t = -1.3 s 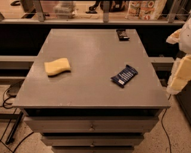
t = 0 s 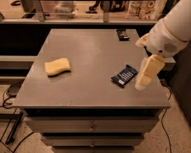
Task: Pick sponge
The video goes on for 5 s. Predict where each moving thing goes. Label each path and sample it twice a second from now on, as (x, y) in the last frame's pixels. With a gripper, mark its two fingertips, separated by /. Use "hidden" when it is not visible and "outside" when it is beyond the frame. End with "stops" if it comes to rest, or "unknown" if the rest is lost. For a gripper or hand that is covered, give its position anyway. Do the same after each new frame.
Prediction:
yellow sponge: (57, 66) (57, 66) (57, 66) (57, 66) (57, 66) (57, 66) (57, 66) (57, 66) (57, 66) (59, 59) (60, 52)
robot gripper: (139, 87)/(137, 44) (125, 86)/(123, 44) (111, 84)/(109, 44) (104, 83)/(104, 44) (93, 80)/(94, 43) (81, 77)/(82, 44) (71, 78)/(71, 46) (66, 79)/(65, 50) (63, 82)/(61, 55) (65, 71)/(64, 49) (67, 61)/(66, 43)

